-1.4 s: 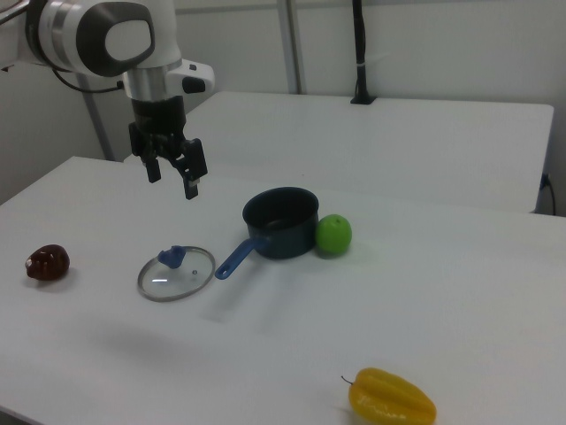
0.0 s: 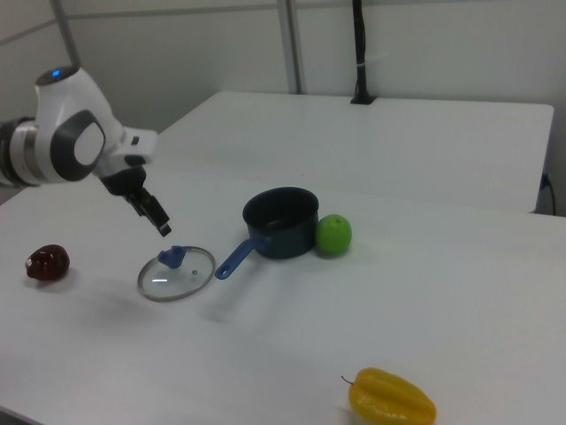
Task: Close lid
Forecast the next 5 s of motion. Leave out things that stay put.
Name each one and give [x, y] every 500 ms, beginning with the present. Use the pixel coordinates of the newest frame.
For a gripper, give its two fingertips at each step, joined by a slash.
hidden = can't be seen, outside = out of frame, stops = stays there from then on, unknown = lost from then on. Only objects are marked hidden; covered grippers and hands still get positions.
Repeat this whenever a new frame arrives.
glass lid with blue knob: [176, 273] [176, 273] [176, 273] [176, 273] [176, 272] [176, 271] [177, 256] [177, 238] [196, 219] [229, 210] [257, 214]
gripper: [167, 232]/[146, 214] [176, 256]/[159, 240] [182, 262]/[166, 245] [182, 264]/[167, 246] [184, 261]/[173, 248] [184, 260]/[173, 248] [187, 249]/[177, 237] [185, 233]/[177, 220] [197, 206]/[189, 192] [240, 202]/[233, 187] [265, 206]/[258, 191]

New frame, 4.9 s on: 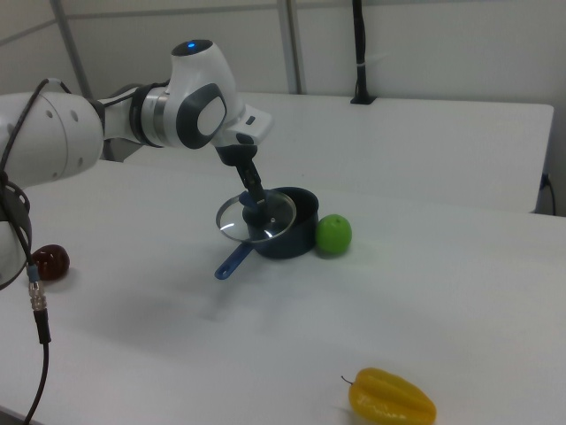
glass lid with blue knob: [256, 215] [260, 211] [264, 207] [266, 206] [269, 205] [272, 205] [276, 205] [279, 205] stops
gripper: [264, 207]/[258, 191] [267, 205]/[260, 189] [272, 199]/[264, 183] [275, 199]/[269, 184] [278, 197]/[272, 181] [281, 198]/[275, 182] [286, 198]/[279, 182] [289, 197]/[281, 182] [284, 194]/[275, 181] [287, 195]/[278, 182] [291, 197]/[282, 185]

